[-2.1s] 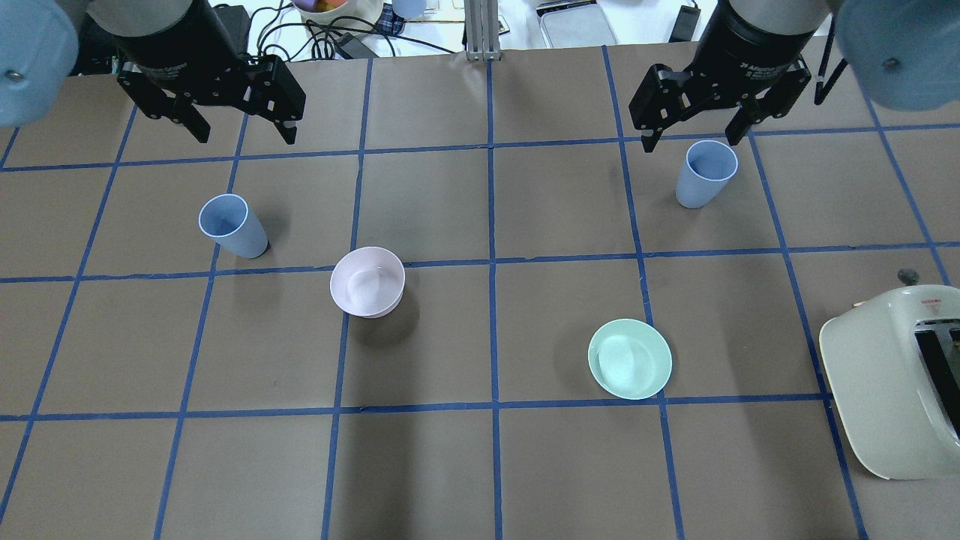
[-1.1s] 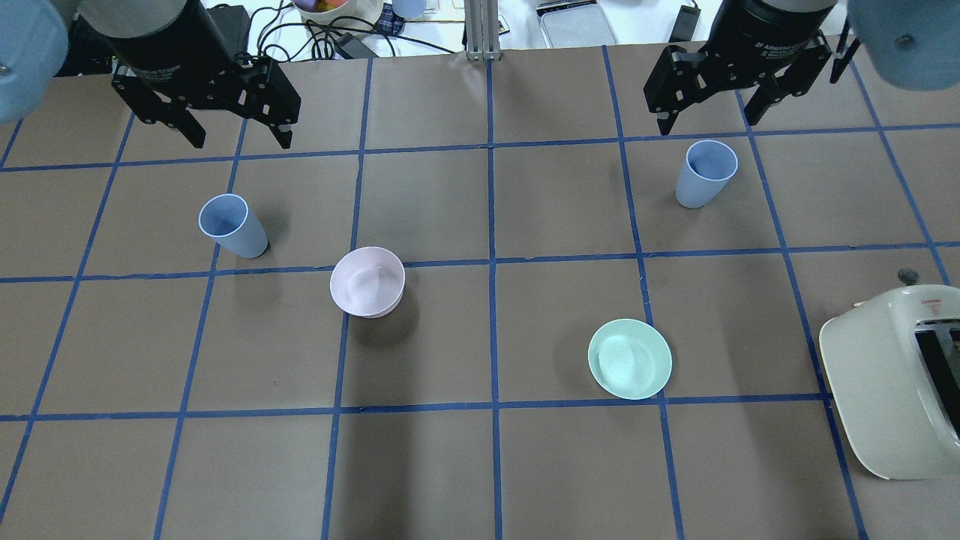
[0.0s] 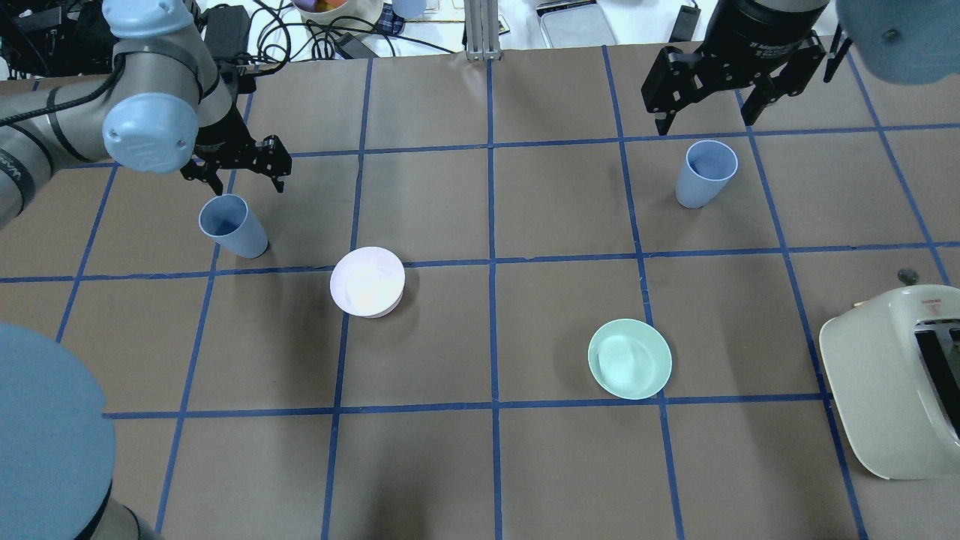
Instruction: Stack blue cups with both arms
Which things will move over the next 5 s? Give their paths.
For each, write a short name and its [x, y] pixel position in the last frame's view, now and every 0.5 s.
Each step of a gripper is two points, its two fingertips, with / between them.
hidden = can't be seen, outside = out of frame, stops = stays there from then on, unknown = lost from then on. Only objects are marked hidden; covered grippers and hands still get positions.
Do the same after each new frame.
blue cup: [233, 225] [233, 225] [296, 210] [368, 194] [438, 185] [484, 256] [494, 258] stops
robot's left gripper: [223, 190]/[278, 186] [238, 215]/[279, 214] [260, 205]/[263, 205] [327, 154]/[329, 154] [458, 168]/[461, 167] [506, 241]/[509, 241] [479, 233]/[523, 225] [400, 181]/[466, 170] [262, 143]/[339, 136] [237, 169]/[314, 165] [227, 166]/[305, 161]
robot's right gripper: [664, 129]/[743, 121] [686, 128]/[772, 119] [708, 104]/[803, 95] [705, 86]/[798, 75] [698, 92]/[789, 83] [696, 90]/[784, 81] [699, 91]/[787, 82] [699, 86]/[785, 78] [738, 70]/[814, 68] [757, 91]/[823, 92] [737, 122]/[797, 124]

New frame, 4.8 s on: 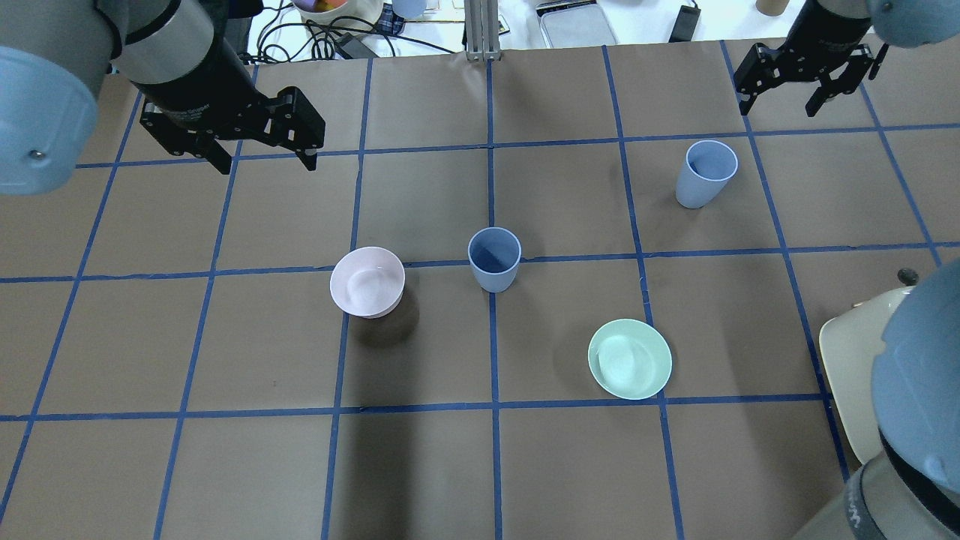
blue cup: [706, 172] [706, 172] [706, 172] [703, 168] [683, 148] [638, 141] [514, 179] [489, 205] [486, 223] [489, 230] [496, 242]
robot's left gripper: [233, 166]/[311, 162] [222, 166]/[302, 161] [219, 165]/[300, 160] [217, 166]/[298, 161] [218, 165]/[299, 161] [217, 164]/[298, 160] [217, 164]/[297, 159] [214, 164]/[295, 159] [200, 163]/[282, 156] stops
robot's right gripper: [746, 110]/[808, 111] [729, 133]/[787, 135] [714, 151]/[767, 154] [718, 165]/[742, 166] [733, 146]/[735, 146] [669, 127]/[672, 127] [538, 169]/[541, 169] [508, 205]/[511, 205] [515, 212]/[518, 211] [517, 221]/[520, 221] [507, 221]/[530, 221]

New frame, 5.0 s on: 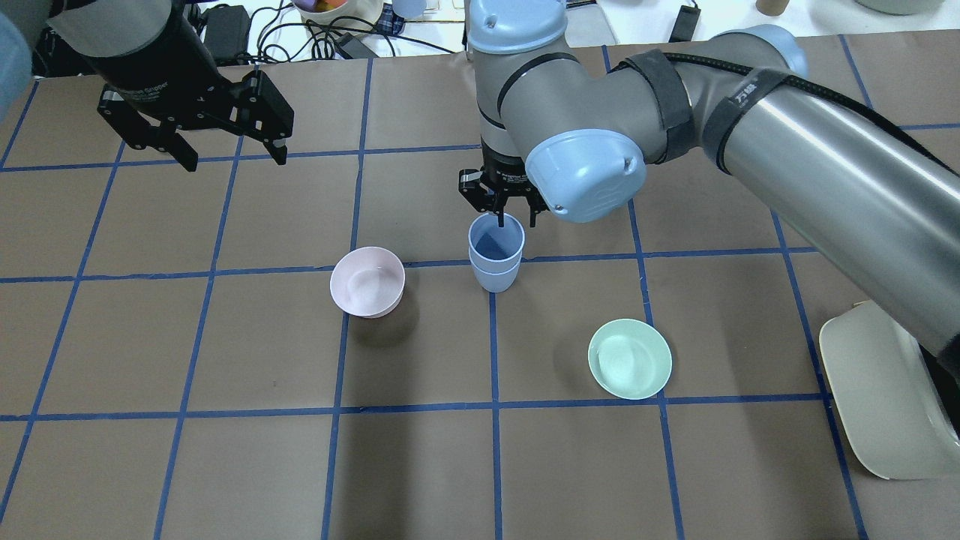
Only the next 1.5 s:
robot's right gripper: [506, 219]/[533, 218] [572, 126]/[640, 123] [656, 66]/[734, 56] [679, 61]/[759, 50]

